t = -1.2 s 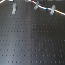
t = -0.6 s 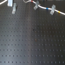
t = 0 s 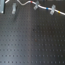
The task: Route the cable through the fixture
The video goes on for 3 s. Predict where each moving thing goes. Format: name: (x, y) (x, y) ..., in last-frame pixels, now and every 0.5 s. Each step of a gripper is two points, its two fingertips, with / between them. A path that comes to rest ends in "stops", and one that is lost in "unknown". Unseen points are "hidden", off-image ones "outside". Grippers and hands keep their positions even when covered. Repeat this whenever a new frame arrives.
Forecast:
white cable with colored bands: (32, 2) (32, 4) (32, 4) (32, 4) (32, 4) (32, 4) (32, 5)
robot gripper: outside (12, 1)/(13, 0) (12, 2)/(12, 1) (12, 4)/(12, 3) (11, 5)/(11, 4) (11, 6)/(11, 5) (10, 6)/(11, 5)

